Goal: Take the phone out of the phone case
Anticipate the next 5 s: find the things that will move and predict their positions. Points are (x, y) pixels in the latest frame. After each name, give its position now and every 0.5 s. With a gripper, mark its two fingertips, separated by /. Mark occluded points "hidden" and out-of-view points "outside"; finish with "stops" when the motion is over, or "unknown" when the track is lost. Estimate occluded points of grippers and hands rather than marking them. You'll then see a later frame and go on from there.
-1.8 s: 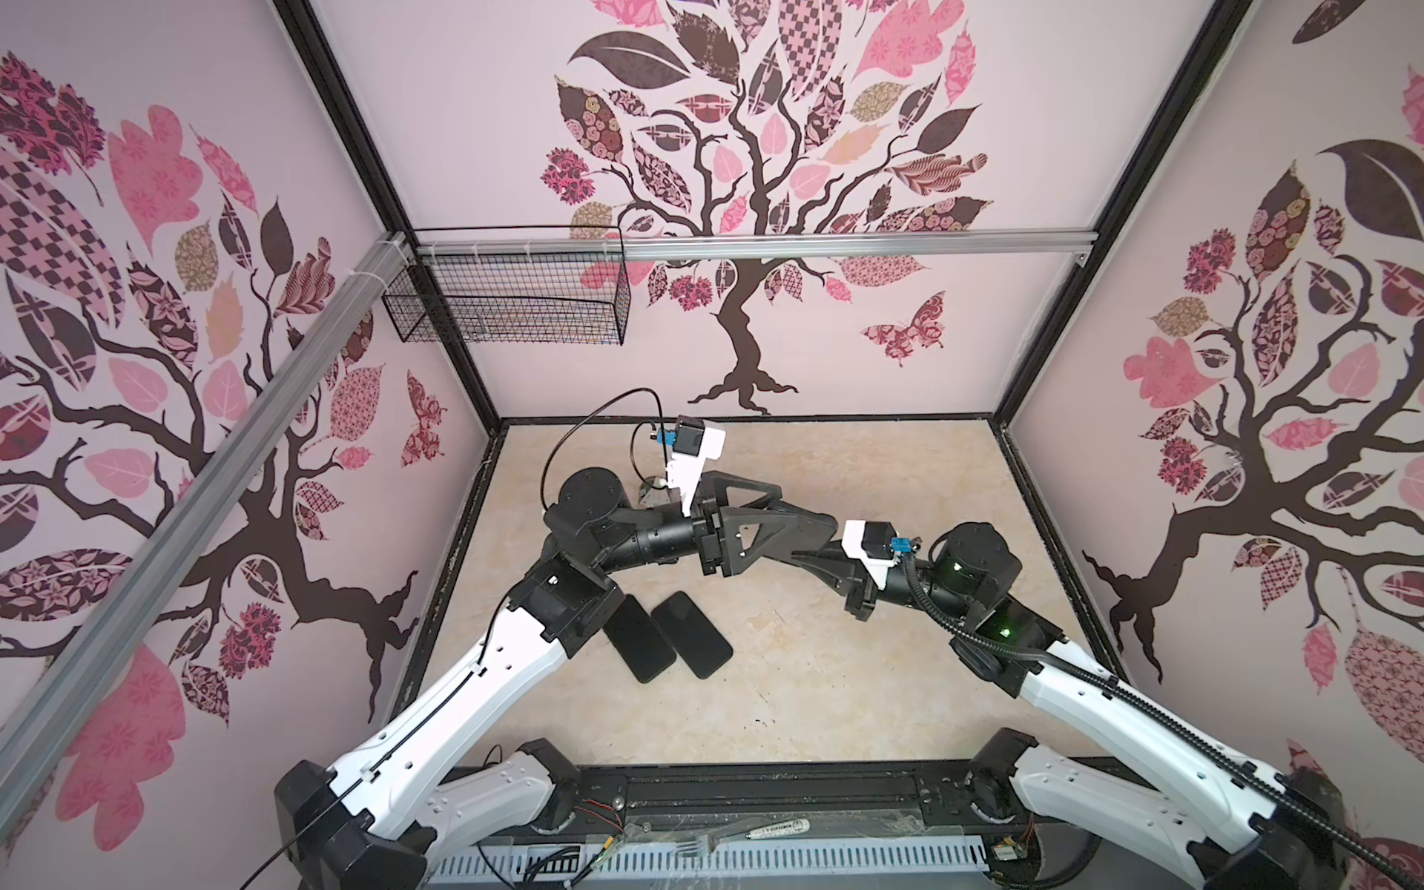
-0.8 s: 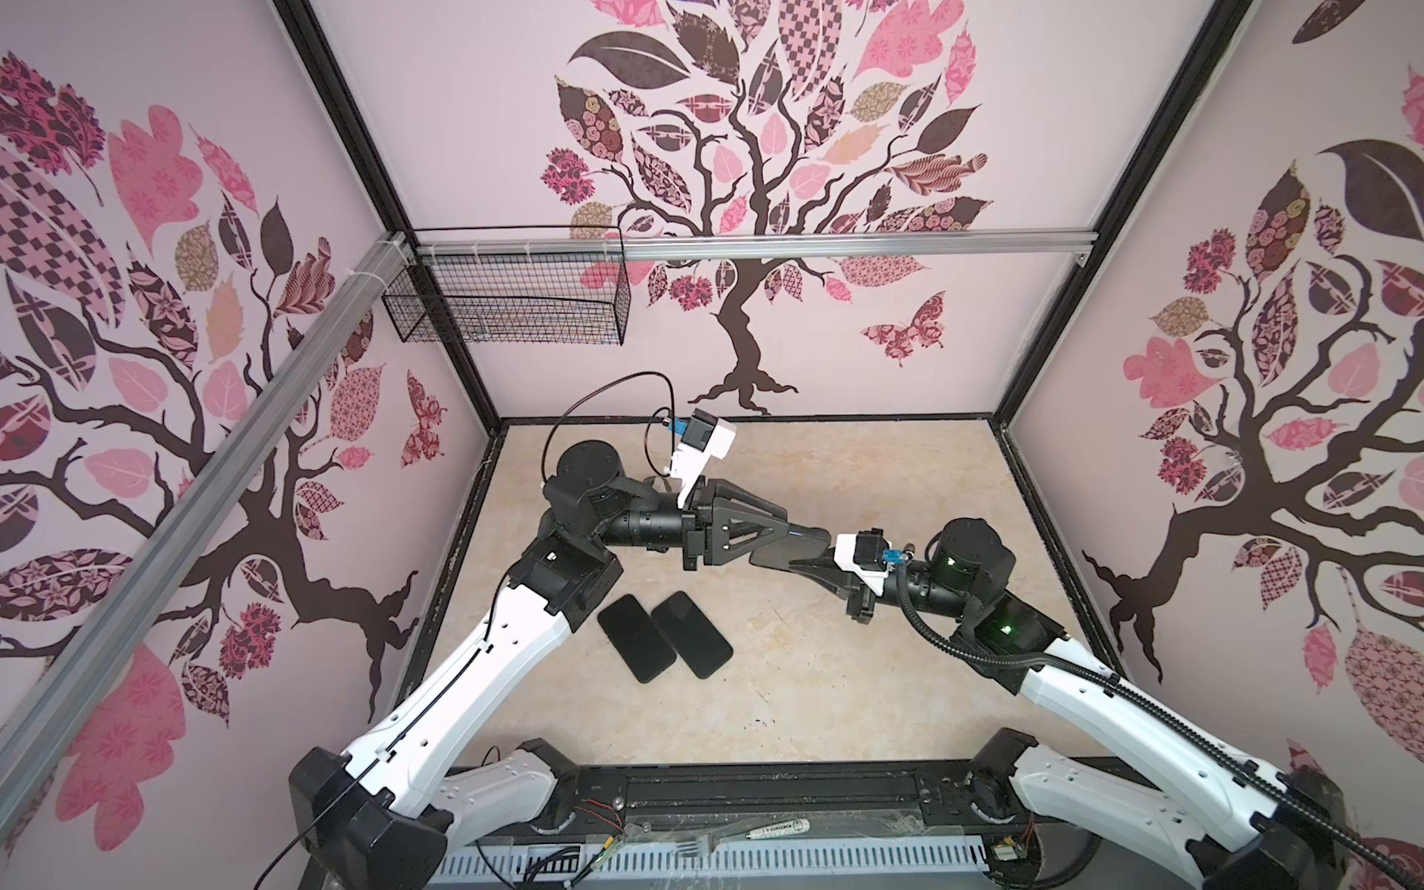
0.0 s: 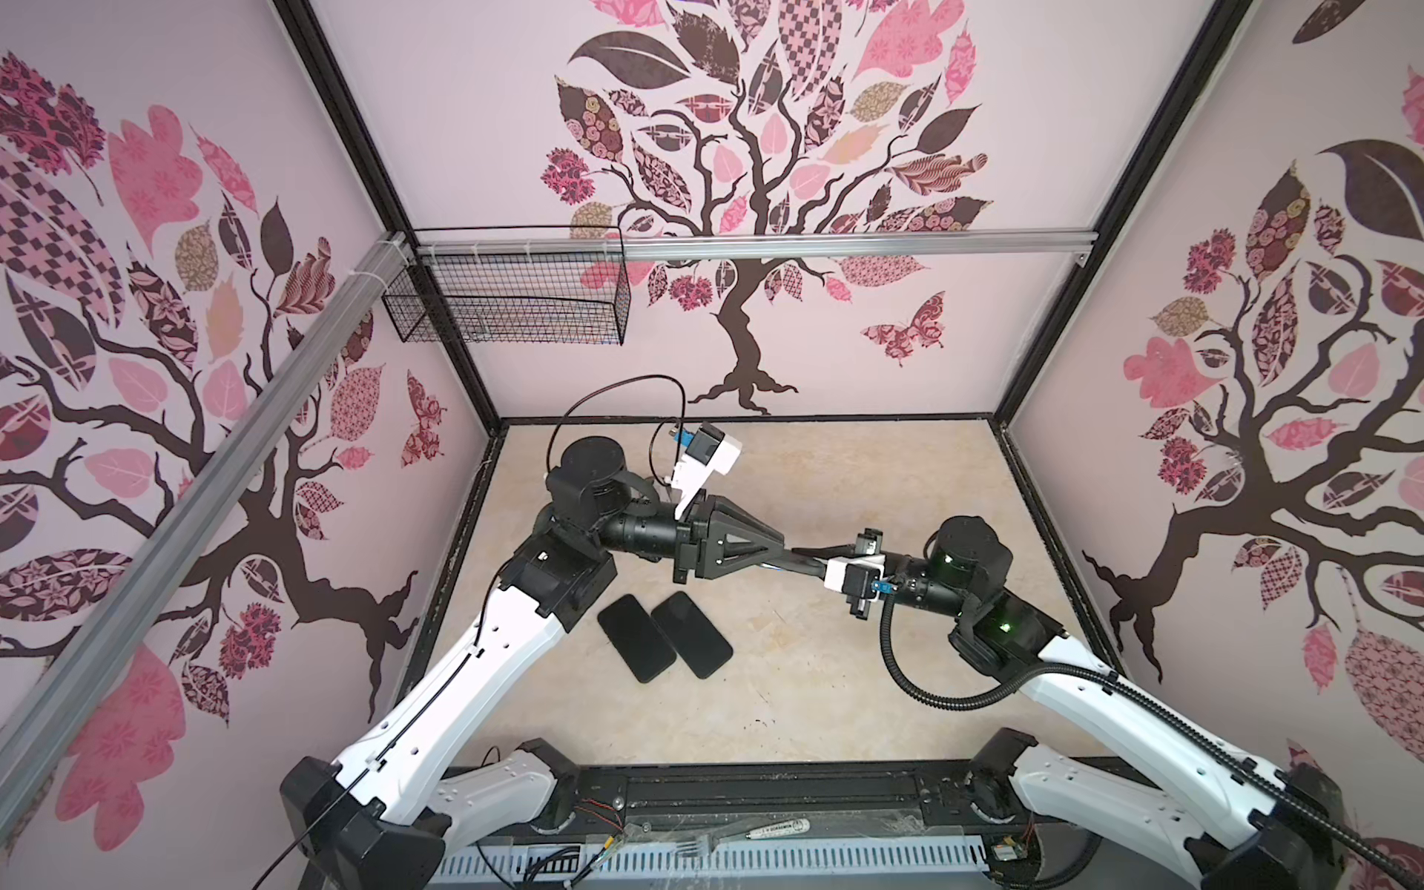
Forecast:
blue-edged smartphone: (792, 563) (794, 565) (810, 528) (812, 516) (810, 525) (808, 532) (808, 532) (808, 532) (804, 540) (801, 532) (804, 528)
black phone case with camera cutout: (792, 561) (794, 563) (810, 528) (812, 516) (810, 523) stops
robot's left gripper: (782, 540)/(781, 549) (776, 526)/(780, 535) (717, 483)/(751, 539) (762, 507)/(785, 559) (774, 518)/(791, 561) (780, 522)/(795, 566) (776, 515)/(794, 559) (779, 516)/(796, 560) (782, 516)/(798, 559) (771, 507)/(792, 553) (773, 515)/(789, 551)
robot's right gripper: (790, 560)/(791, 552) (793, 554)/(794, 546) (810, 536)/(813, 528) (806, 534)/(809, 526) (802, 543)/(805, 535) (801, 546)/(804, 538) (801, 545)/(804, 537) (801, 546)/(804, 538) (800, 550)/(802, 542) (797, 547)/(800, 539) (800, 539)/(803, 531)

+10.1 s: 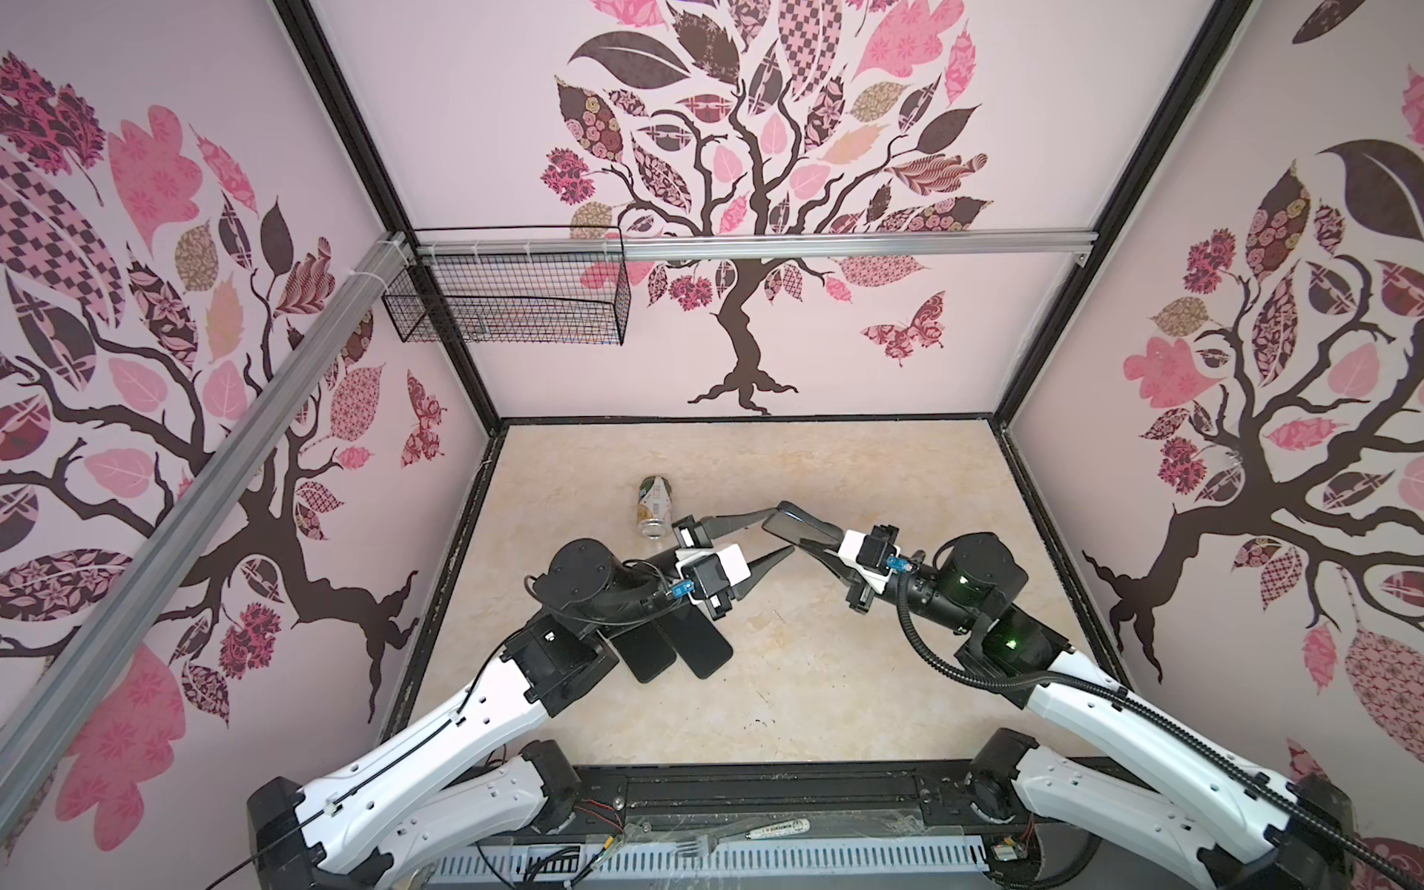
blue-edged smartphone: (803, 527) (803, 532) (801, 536) (795, 561) (789, 583) (792, 575) (792, 572) (791, 573) (777, 587) (756, 587) (745, 590)
black phone case with camera cutout: (805, 525) (805, 527) (803, 532) (797, 557) (791, 578) (794, 571) (794, 567) (793, 568) (780, 583) (759, 583) (752, 585)
robot's left gripper: (779, 513)/(794, 548) (779, 510)/(794, 544) (782, 519)/(793, 547) (787, 556)/(792, 582) (793, 584)/(793, 607) (791, 566)/(794, 592) (794, 566)/(795, 592) (794, 570)/(794, 584) (780, 586)/(780, 592) (756, 583)/(757, 588) (764, 592)/(764, 596)
robot's right gripper: (798, 546)/(801, 539) (799, 546)/(802, 539) (799, 550)/(802, 542) (795, 570)/(796, 561) (795, 589)/(795, 581) (792, 587)/(793, 579) (793, 583)/(794, 575) (793, 581)/(794, 573) (804, 597)/(812, 553) (799, 574)/(806, 541) (767, 588)/(772, 558)

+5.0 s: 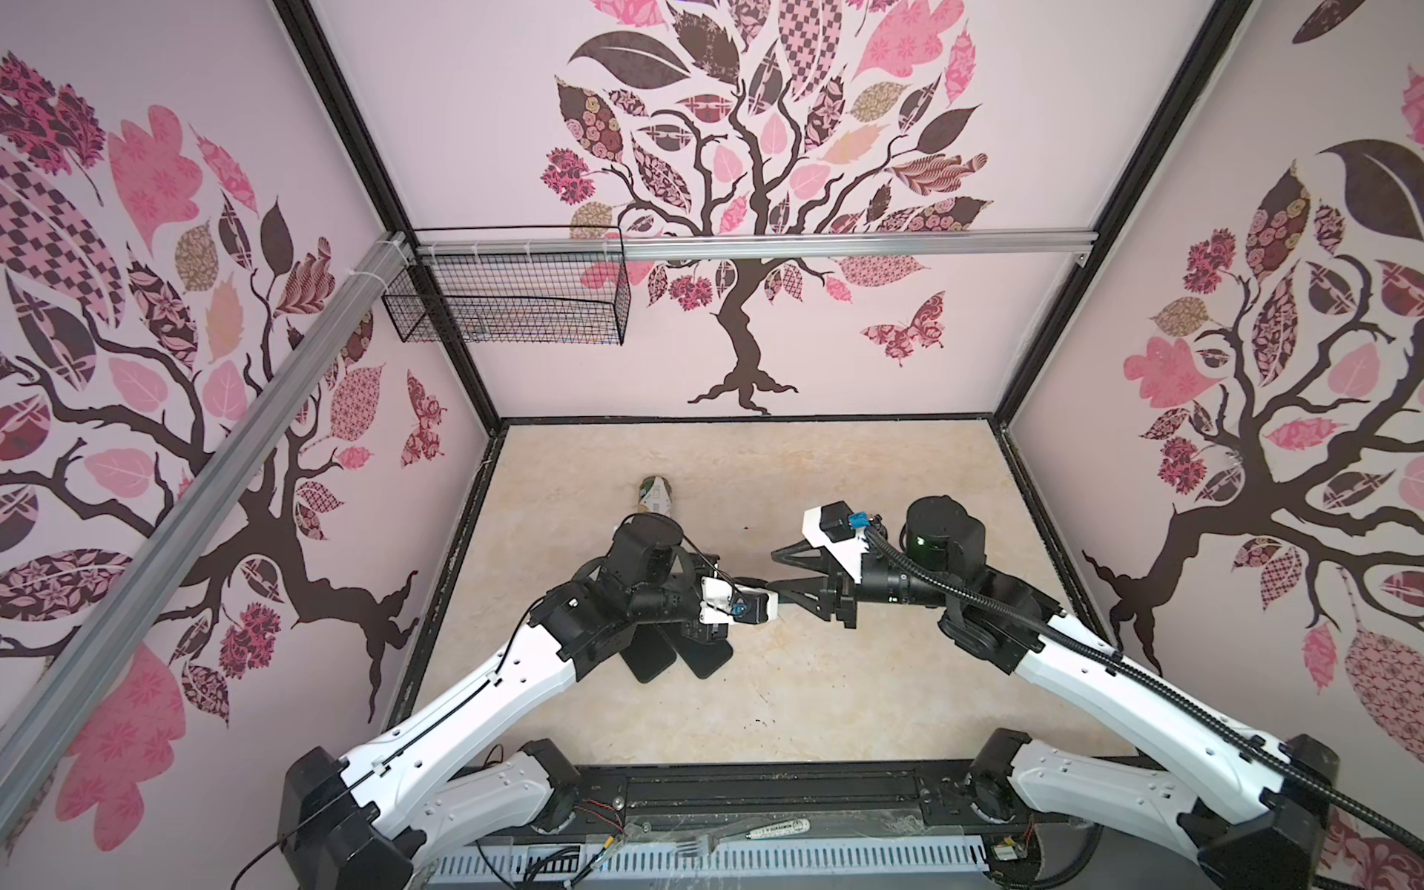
blue-edged smartphone: (745, 590) (745, 590) (748, 588) (760, 588) (747, 561) (735, 548) (723, 536) (716, 543) (712, 554) stops
black phone case with camera cutout: (752, 585) (752, 585) (762, 577) (785, 554) (811, 553) (814, 561) (818, 568) stops
robot's left gripper: (764, 592)/(764, 596) (764, 591)/(764, 596) (763, 588)/(763, 593) (765, 586)/(766, 591) (750, 550)/(752, 554) (720, 514)/(723, 515) (719, 519)/(721, 519) (714, 532)/(716, 531) (709, 543)/(711, 542) (704, 546)/(712, 543) (696, 547)/(711, 541)
robot's right gripper: (767, 588)/(772, 558) (763, 587)/(768, 562) (767, 580)/(768, 572) (801, 531)/(804, 528) (829, 536)/(832, 534) (838, 529)/(841, 528) (830, 549)/(833, 548) (826, 544)/(828, 544) (822, 561)/(825, 561) stops

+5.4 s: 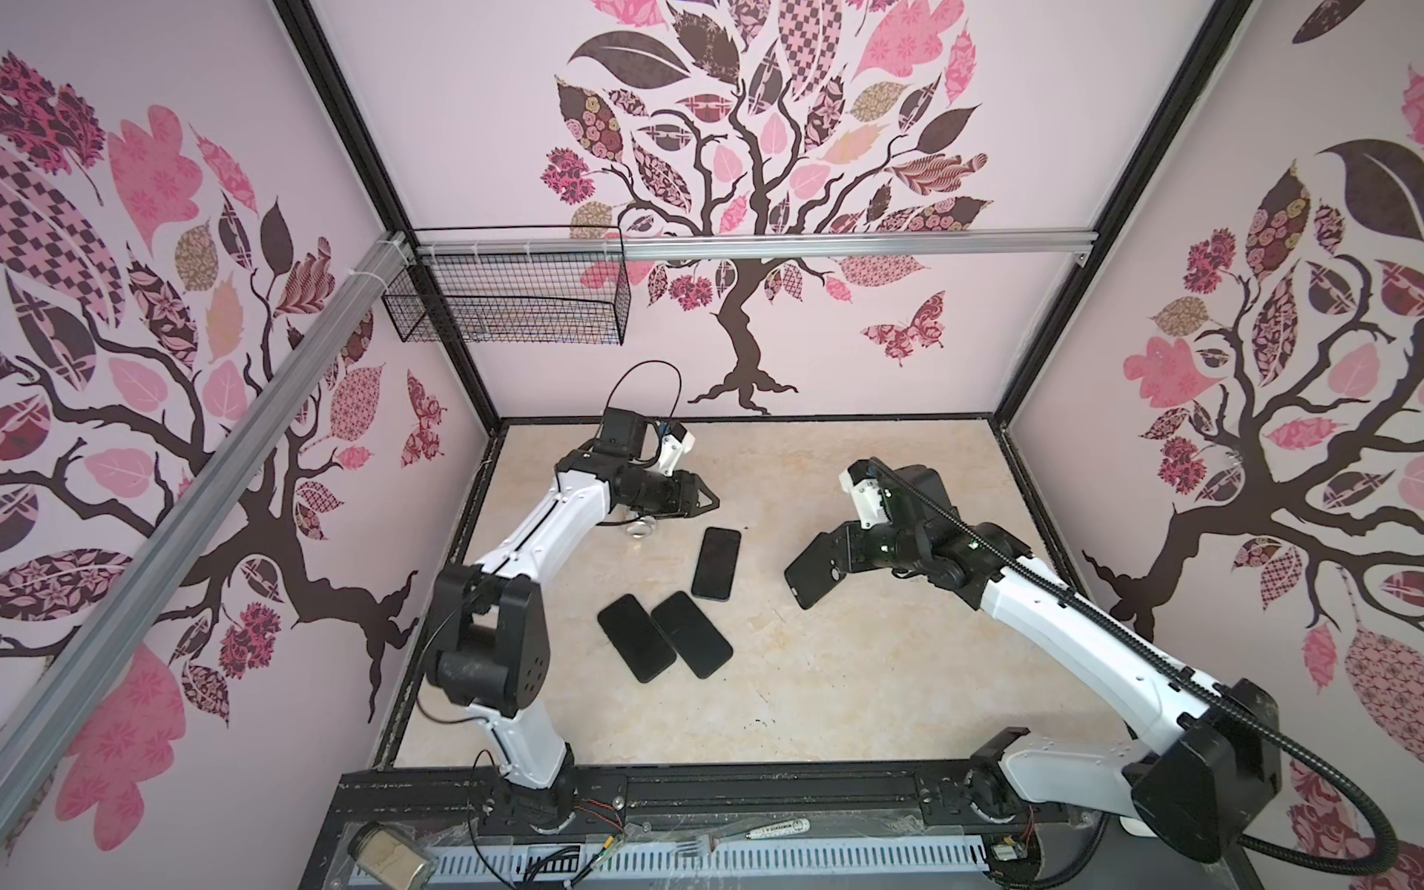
black phone case with camera cutout: (817, 570) (797, 575) (782, 594) (771, 593) (747, 546) (727, 491) stops
robot's left gripper: (698, 505)/(716, 503) (726, 539)/(748, 560) (757, 566)/(770, 583) (763, 576)/(764, 577) (721, 529)/(722, 530) (696, 472)/(697, 472) (704, 466)/(705, 466) (698, 474)/(709, 475) (691, 459)/(709, 458) (600, 523)/(648, 510) (543, 558)/(593, 526)
robot's right gripper: (825, 542)/(827, 542) (799, 548)/(800, 548) (787, 561)/(788, 561) (788, 560)/(790, 560) (803, 529)/(852, 532) (825, 543)/(877, 544) (819, 554)/(870, 555) (818, 562)/(868, 564) (793, 591)/(844, 582) (700, 659)/(746, 625) (686, 668)/(729, 632)

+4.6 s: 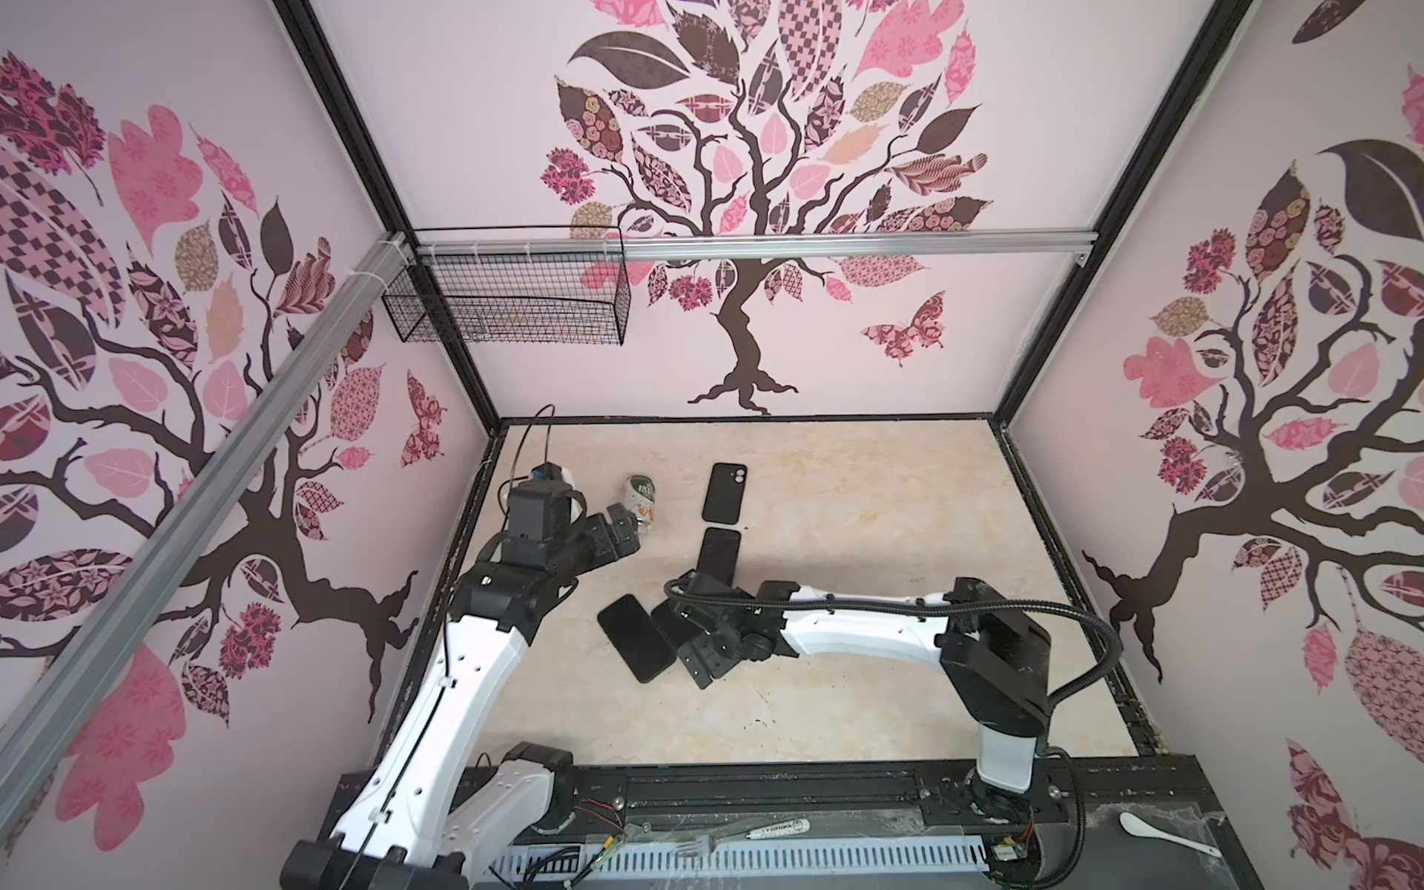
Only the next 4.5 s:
black cased smartphone: (692, 634) (692, 634) (692, 634) (692, 634) (741, 602) (793, 568) (809, 552) stops
robot's left gripper: (579, 539)/(633, 519) (549, 560)/(599, 529) (558, 564)/(609, 540) (564, 563)/(615, 542) (551, 566)/(605, 546) (629, 549)/(680, 548) (743, 565)/(783, 582) (778, 583)/(803, 593) (781, 574)/(799, 582) (789, 577)/(793, 579)
robot's right gripper: (690, 663)/(735, 628) (687, 669)/(729, 633) (681, 666)/(721, 631) (669, 650)/(705, 617) (677, 646)/(709, 618) (762, 567)/(799, 572) (801, 531)/(826, 557) stops

